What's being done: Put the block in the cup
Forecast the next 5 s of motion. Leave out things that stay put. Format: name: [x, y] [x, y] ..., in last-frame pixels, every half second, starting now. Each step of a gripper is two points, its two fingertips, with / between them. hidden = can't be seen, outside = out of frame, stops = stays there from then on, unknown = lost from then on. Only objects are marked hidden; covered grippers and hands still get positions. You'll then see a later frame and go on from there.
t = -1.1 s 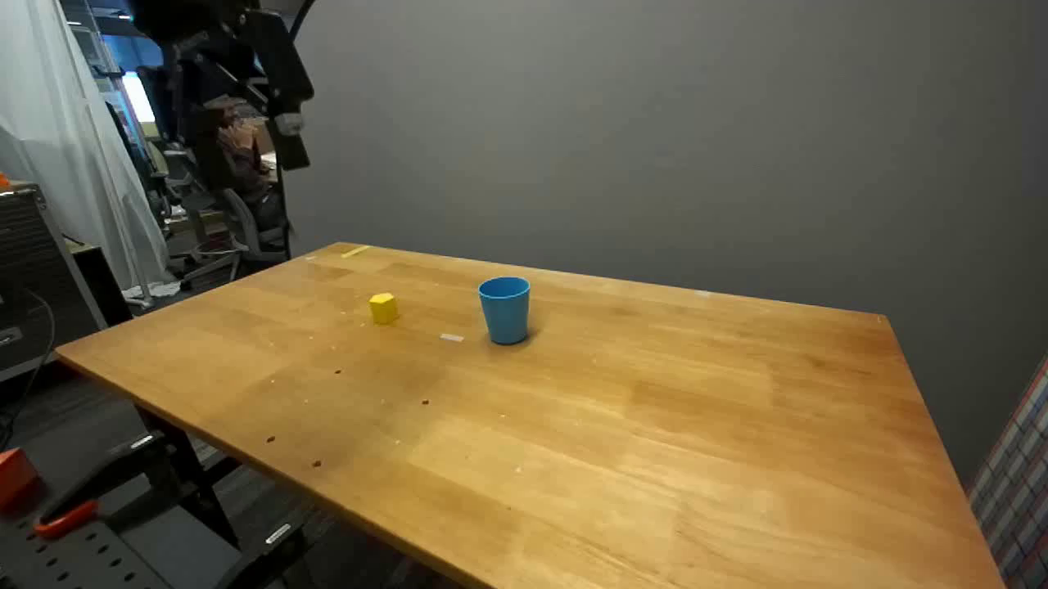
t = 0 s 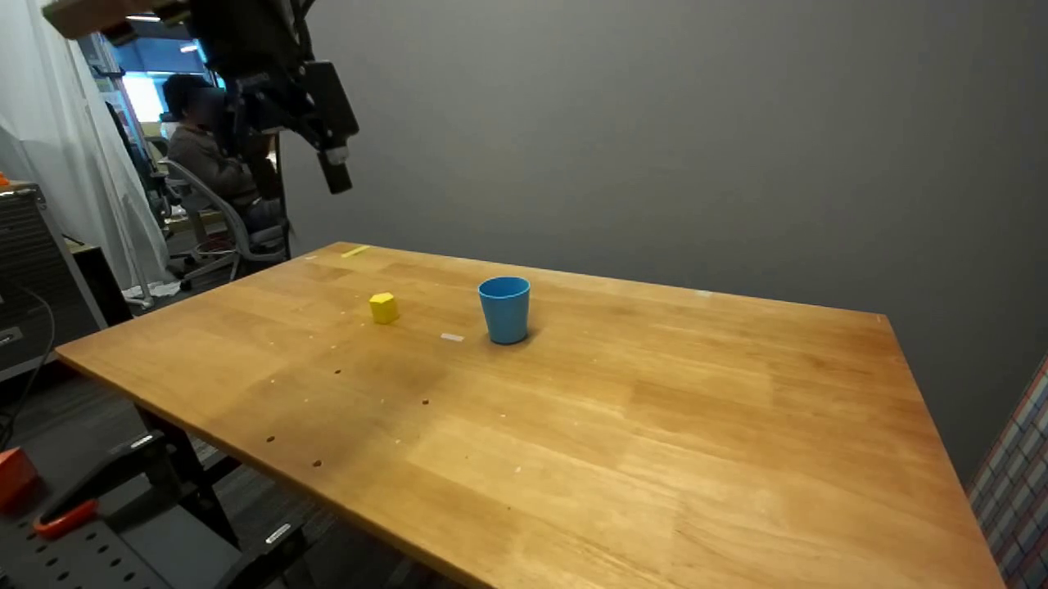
yellow block: [383, 308] [383, 308] [383, 308] [383, 308] [383, 308] [406, 303] [452, 257] [480, 248] [489, 273] [493, 281] hidden
gripper: [341, 190]/[278, 199] [393, 230]/[336, 227] [421, 260]/[370, 255] [412, 303]/[364, 296] [400, 314]/[371, 311] [420, 317]/[400, 314] [471, 255]/[451, 254] [496, 258]/[477, 256] [503, 286]/[484, 283] [512, 280]/[480, 275] [496, 206]/[451, 209]

